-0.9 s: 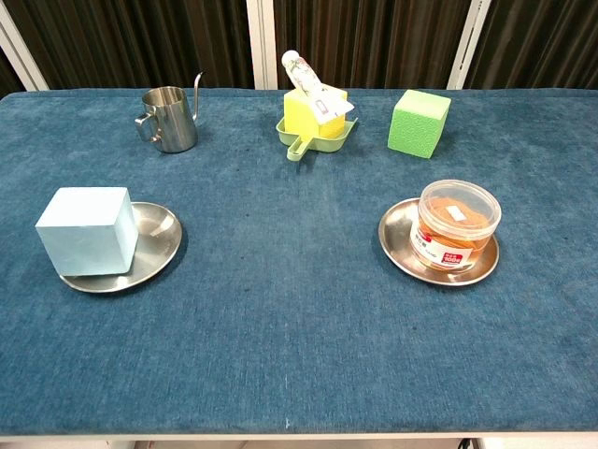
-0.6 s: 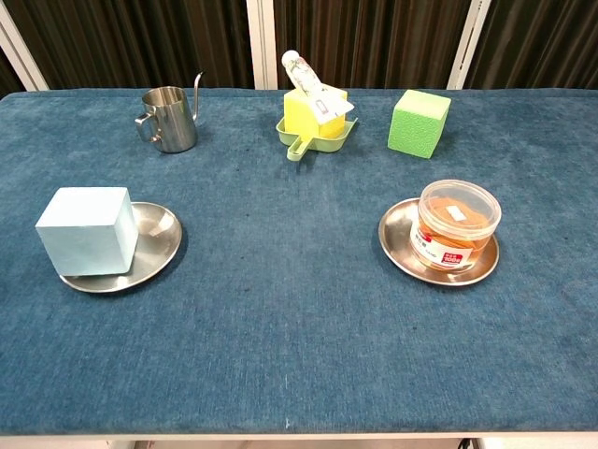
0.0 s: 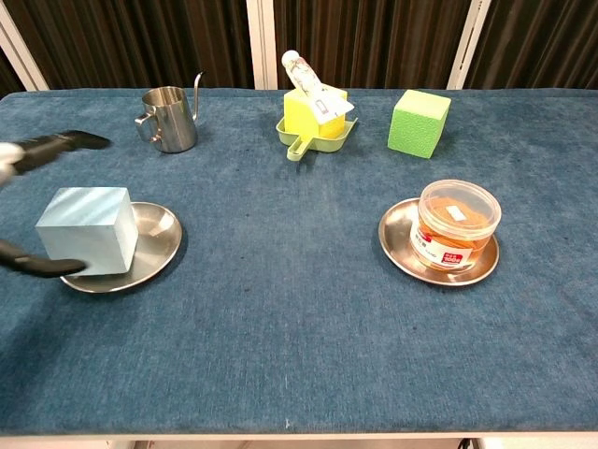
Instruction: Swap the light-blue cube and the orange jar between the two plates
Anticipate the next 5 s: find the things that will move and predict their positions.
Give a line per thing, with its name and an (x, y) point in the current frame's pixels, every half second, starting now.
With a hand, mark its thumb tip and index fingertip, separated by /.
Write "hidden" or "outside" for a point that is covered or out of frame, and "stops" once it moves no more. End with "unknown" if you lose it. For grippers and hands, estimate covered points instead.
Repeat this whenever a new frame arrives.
light-blue cube: (89, 231) (92, 240) (215, 170) (257, 173) stops
clear jar with orange contents: (454, 225) (454, 225) (454, 225) (454, 225) (454, 225) (454, 225) (457, 221) (405, 220) (308, 253) (286, 265) (286, 265)
left robot hand: (85, 266)/(109, 143) (127, 252)/(136, 213) (248, 184)/(249, 140) (285, 189)/(294, 145) (272, 209)/(303, 91) (0, 220)/(35, 90) outside outside outside outside outside
right robot hand: outside outside outside outside outside (507, 266)/(433, 157) (470, 254)/(424, 189) (404, 254)/(364, 201) (306, 291)/(258, 222) (287, 259)/(232, 150) (265, 199)/(228, 102)

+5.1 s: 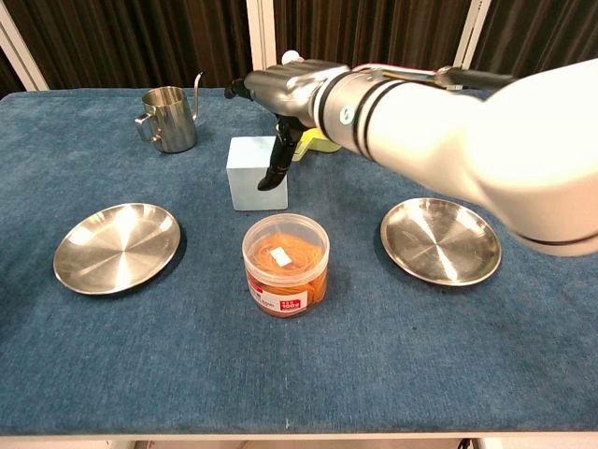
light-blue cube: (257, 173) (259, 176) (285, 123) (431, 185) (441, 214) stops
clear jar with orange contents: (286, 265) (286, 265) (286, 265) (286, 265) (286, 265) (286, 265) (286, 265) (281, 255) (234, 210) (120, 197) (126, 221)
left robot hand: outside outside outside outside outside (26, 294)/(81, 137) (246, 327)/(294, 195) (280, 307)/(313, 209) (241, 255)/(260, 162) (127, 239)/(148, 150) (111, 270)/(149, 153)
right robot hand: (260, 187)/(227, 95) (251, 198)/(234, 139) (278, 147)/(257, 77) (426, 209)/(396, 154) (462, 262)/(397, 168) (573, 219)/(525, 69) outside outside outside outside outside

